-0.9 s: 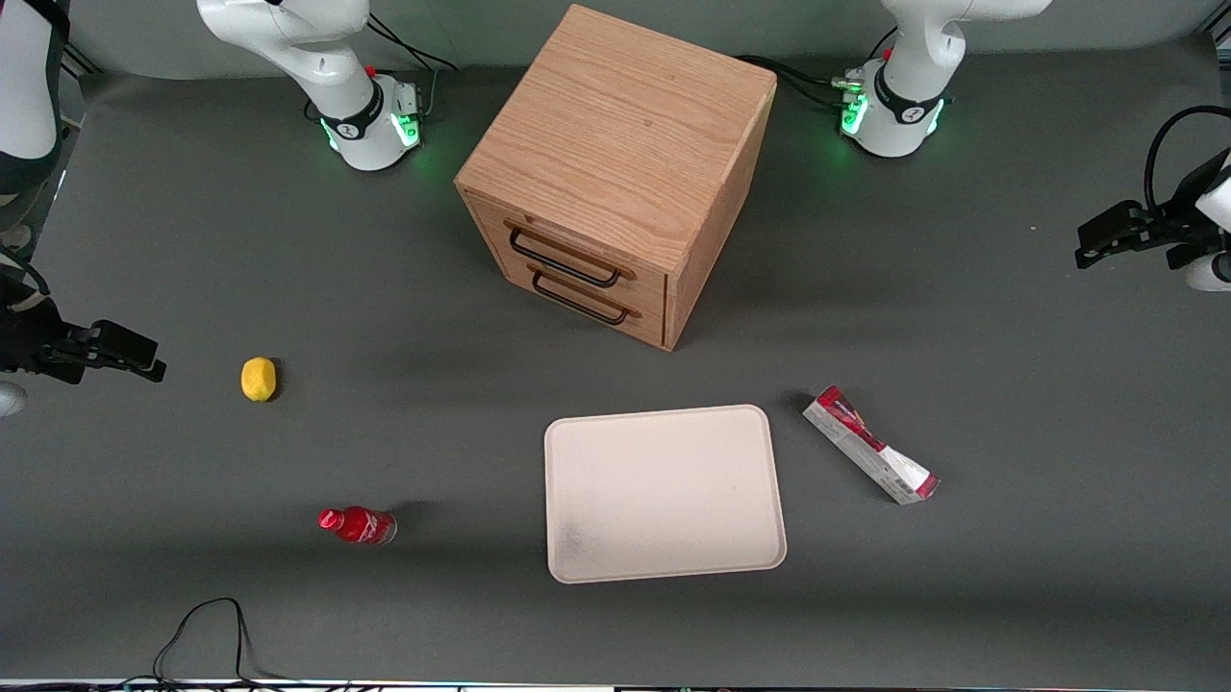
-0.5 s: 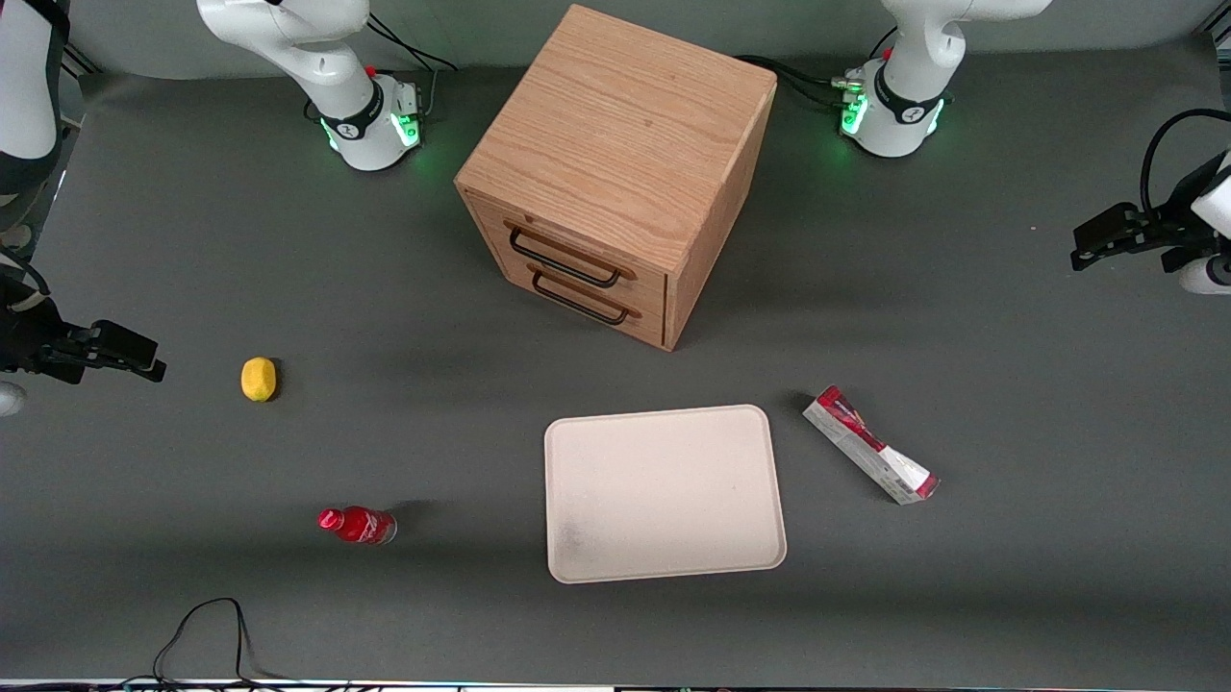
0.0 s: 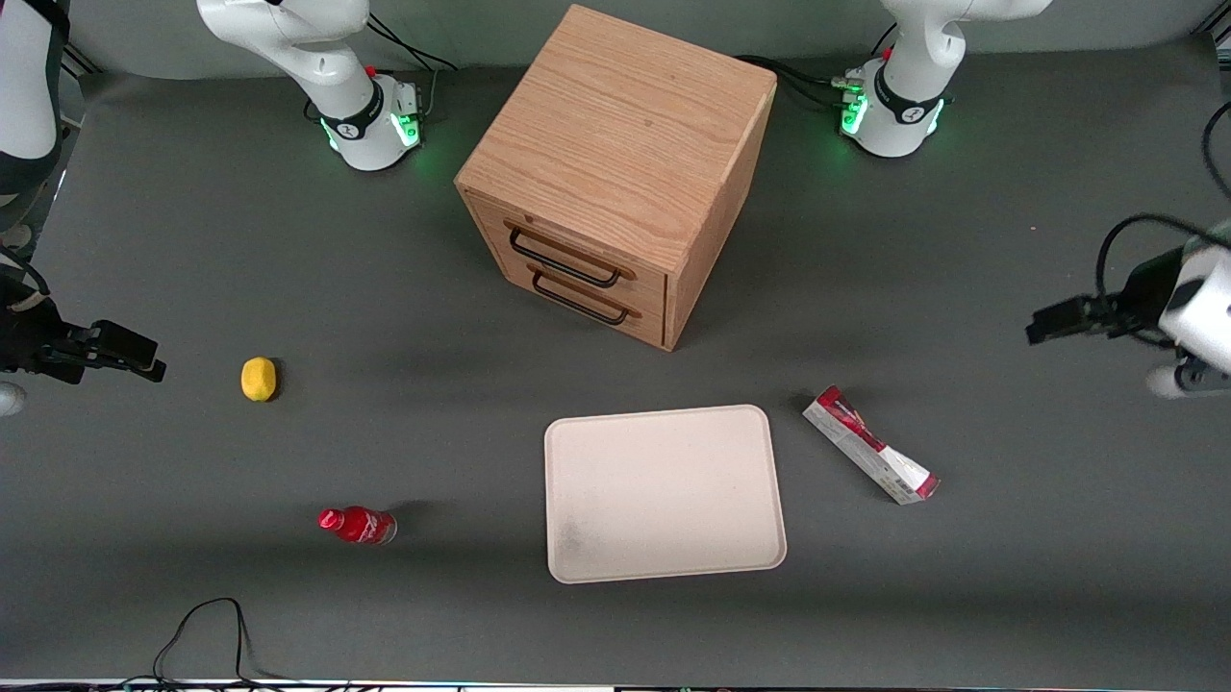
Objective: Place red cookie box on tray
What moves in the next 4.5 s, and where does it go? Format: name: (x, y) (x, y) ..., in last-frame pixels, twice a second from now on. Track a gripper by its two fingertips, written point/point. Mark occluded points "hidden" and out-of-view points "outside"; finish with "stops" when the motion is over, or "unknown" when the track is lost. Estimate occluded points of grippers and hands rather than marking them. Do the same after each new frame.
red cookie box: (871, 446) (871, 446) (871, 446) (871, 446) (867, 448) (890, 444) (879, 452) (764, 460) (741, 473) (744, 477)
gripper: (1033, 335)/(1106, 329) (932, 447)/(980, 406) (854, 482)/(892, 440) (852, 476)/(888, 439) (864, 462)/(875, 450) (900, 452)/(902, 450) (885, 462)/(889, 461) (750, 467)/(753, 467) (741, 480)/(744, 480) (737, 492)/(769, 492)

